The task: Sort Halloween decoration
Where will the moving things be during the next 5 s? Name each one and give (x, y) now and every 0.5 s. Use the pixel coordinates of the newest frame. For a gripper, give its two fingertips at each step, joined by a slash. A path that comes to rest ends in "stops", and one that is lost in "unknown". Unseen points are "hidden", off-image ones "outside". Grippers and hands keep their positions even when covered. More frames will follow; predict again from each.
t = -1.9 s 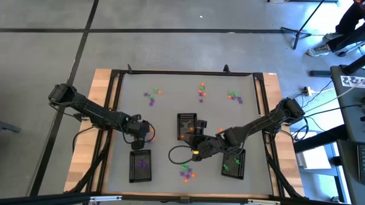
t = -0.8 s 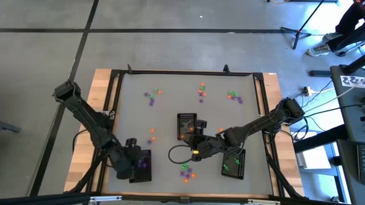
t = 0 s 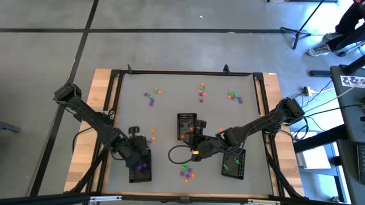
orange toy pumpkin: (152, 130) hidden hidden hidden hidden hidden hidden (179, 125) hidden (184, 130) (184, 130)
robot's left gripper: (144, 145)/(144, 150) (152, 134)/(152, 139) (152, 128)/(153, 132) (153, 128)/(153, 132) (151, 127)/(152, 130) (151, 128)/(151, 128) (163, 125)/(163, 125) (179, 129)/(179, 129) (184, 128)/(184, 131) (163, 130)/(163, 135) (155, 136)/(155, 140)
robot's right gripper: (184, 141)/(185, 134) (184, 141)/(185, 134) (184, 142)/(185, 135) (184, 142)/(185, 135) (183, 142)/(184, 135) (183, 142)/(184, 135) (185, 141)/(186, 134) (191, 140)/(192, 133) stops

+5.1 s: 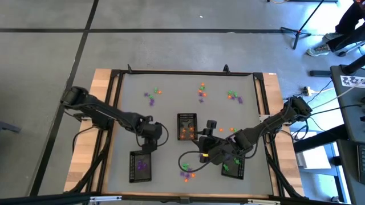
robot's left gripper: (155, 135)/(155, 140) (154, 135)/(155, 140) (155, 136)/(155, 136) (165, 127)/(165, 127) (184, 127)/(184, 127) (174, 125)/(174, 129) (151, 137)/(151, 141) (150, 138)/(149, 142) (148, 139)/(144, 142) (153, 142)/(149, 145) (153, 141)/(149, 144)

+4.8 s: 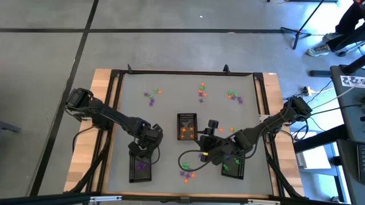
robot's left gripper: (153, 142)/(149, 145) (153, 137)/(150, 140) (152, 135)/(151, 136) (151, 135)/(151, 135) (151, 139)/(151, 139) (144, 165)/(144, 165) (146, 163)/(144, 166) (157, 159)/(156, 162) (159, 140)/(159, 140) (161, 133)/(161, 133) (161, 133)/(161, 133)
robot's right gripper: (194, 139)/(195, 132) (194, 139)/(195, 132) (194, 139)/(195, 132) (193, 139)/(195, 132) (193, 139)/(195, 132) (193, 140)/(195, 133) (193, 140)/(194, 133) (197, 152)/(197, 145) (203, 152)/(203, 146) (202, 156)/(203, 150) (201, 158)/(202, 153)

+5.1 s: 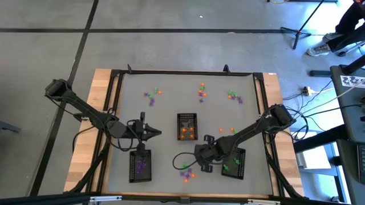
robot's left gripper: (161, 133)/(161, 133) (161, 133)/(161, 133) (161, 133)/(161, 134) (161, 133)/(161, 134) (163, 136)/(163, 142) (164, 135)/(163, 141) (167, 131)/(168, 136) (173, 135)/(173, 139) (170, 134)/(170, 139) (174, 135)/(174, 140) (172, 137)/(172, 138)
robot's right gripper: (201, 157)/(201, 154) (201, 155)/(201, 155) (191, 154)/(191, 154) (178, 148)/(178, 148) (172, 143)/(172, 143) (173, 147)/(173, 146) (180, 138)/(181, 136) (183, 139)/(183, 136) stops

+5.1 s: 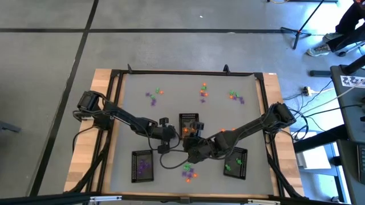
purple toy spider: hidden hidden (157, 144) (140, 160) (140, 162) hidden hidden hidden hidden hidden (140, 162)
orange toy pumpkin: (195, 175) (194, 175) (193, 175) (193, 175) (193, 175) (193, 175) (193, 175) (193, 175) hidden hidden (191, 142)
robot's left gripper: (172, 137)/(172, 137) (169, 134)/(169, 134) (153, 146)/(153, 146) (135, 160)/(135, 160) (145, 150)/(145, 154) (160, 155)/(159, 158) (166, 151)/(165, 154) (167, 148)/(166, 151) (167, 147)/(167, 150) stops
robot's right gripper: (184, 139)/(185, 137) (184, 139)/(185, 136) (186, 142)/(186, 140) (186, 144)/(186, 142) (189, 156)/(189, 153) (192, 170)/(192, 167) (194, 177)/(193, 170) (194, 176)/(193, 170) (195, 172)/(195, 171) (199, 164)/(199, 164) (191, 140)/(191, 140)

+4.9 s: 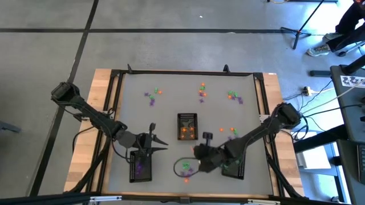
orange toy pumpkin: (193, 149) (188, 132) hidden (191, 129) stops
purple toy spider: (190, 170) (190, 170) (190, 170) (190, 170) (190, 170) (190, 170) hidden (184, 155) (177, 156) (172, 156) hidden
robot's left gripper: (168, 146)/(167, 149) (169, 143)/(168, 146) (169, 143)/(168, 146) (168, 143)/(168, 146) (169, 142)/(168, 145) (169, 142)/(168, 145) (169, 142)/(168, 145) (169, 144)/(168, 147) (170, 149)/(170, 152) (170, 153)/(169, 156) (171, 155)/(170, 157)
robot's right gripper: (193, 148)/(193, 148) (190, 132)/(190, 131) (189, 136)/(190, 131) (191, 163)/(190, 157) (193, 173)/(192, 168) (194, 173)/(193, 169) (196, 167)/(196, 166) (187, 156)/(187, 156) (177, 158)/(177, 158) (175, 157)/(175, 157) (173, 156)/(173, 156)

